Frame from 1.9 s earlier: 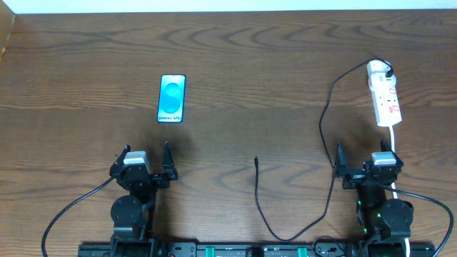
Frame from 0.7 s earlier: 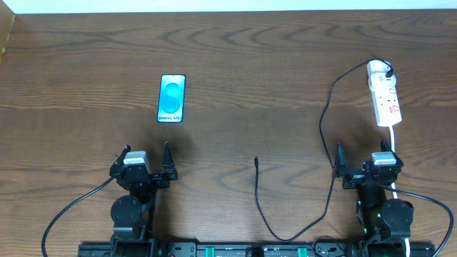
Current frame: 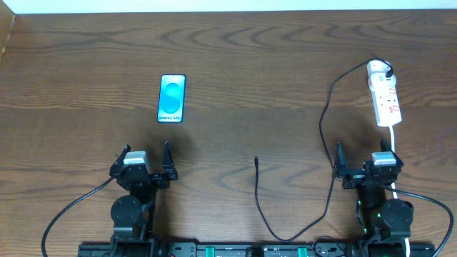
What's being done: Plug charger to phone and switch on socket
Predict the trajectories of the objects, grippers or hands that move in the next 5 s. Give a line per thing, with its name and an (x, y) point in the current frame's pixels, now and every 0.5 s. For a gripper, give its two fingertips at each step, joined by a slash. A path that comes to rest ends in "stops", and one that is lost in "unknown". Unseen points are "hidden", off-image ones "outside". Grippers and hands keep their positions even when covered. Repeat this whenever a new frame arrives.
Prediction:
robot's left gripper: (131, 147)/(167, 145) (131, 147)/(167, 145) (131, 147)/(167, 144) (126, 142)/(163, 140) (118, 111)/(159, 110) (131, 89)/(168, 89) (153, 98)/(168, 98) (148, 97)/(181, 96) (154, 105)/(185, 104) (153, 96)/(184, 96) (153, 91)/(184, 91)

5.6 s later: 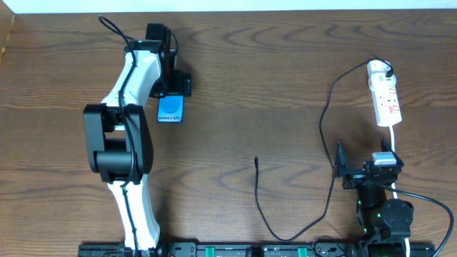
robot's left gripper: (156, 95)/(186, 95) (157, 101)/(186, 101) (156, 101)/(186, 101) (158, 102)/(187, 103) (159, 103)/(188, 103) (159, 106)/(189, 107) (160, 102)/(189, 104) stops

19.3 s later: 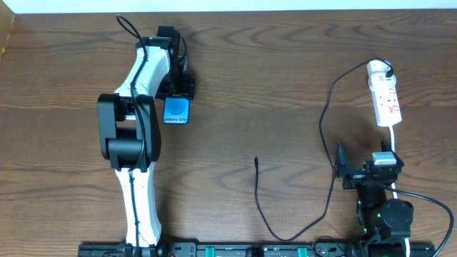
blue-screen Galaxy phone: (177, 100) (176, 99) (180, 98) (193, 93) (215, 85) (234, 76) (235, 71) stops
robot's left gripper: (167, 99)/(189, 100) (167, 99)/(189, 100) (165, 96)/(188, 98) (188, 92)/(209, 86) (222, 90)/(232, 69) (232, 83)/(236, 55) stops

